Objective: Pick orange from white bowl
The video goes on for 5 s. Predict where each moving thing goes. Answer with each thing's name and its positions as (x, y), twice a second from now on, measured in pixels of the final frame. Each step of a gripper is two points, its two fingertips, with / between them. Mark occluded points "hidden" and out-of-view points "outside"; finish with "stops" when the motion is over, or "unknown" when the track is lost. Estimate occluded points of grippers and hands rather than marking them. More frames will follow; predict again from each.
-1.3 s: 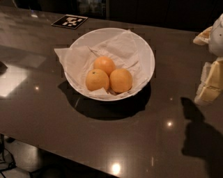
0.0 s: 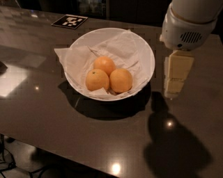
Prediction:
robot gripper: (170, 96)/(161, 39) (158, 91)/(152, 37) (145, 86)/(142, 35) (135, 82)/(134, 33) (130, 80)/(131, 34) (125, 77)/(127, 35) (122, 78)/(125, 38) (119, 80)/(122, 42) (118, 81)/(121, 45) (118, 82)/(122, 48) (120, 84)/(123, 52)

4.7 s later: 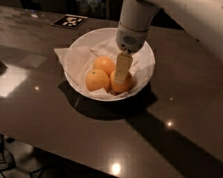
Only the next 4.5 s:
orange: (121, 80) (121, 80) (121, 80) (121, 80) (121, 81) (122, 79) (122, 76) (128, 71) (132, 68) (136, 69)
robot gripper: (119, 82)/(122, 49) (121, 85)/(124, 53) (123, 88)/(125, 56) (123, 90)/(125, 61) (122, 92)/(124, 67) (123, 91)/(125, 66) (124, 89)/(125, 65) (130, 87)/(130, 56) (136, 88)/(132, 51) (141, 90)/(134, 49)

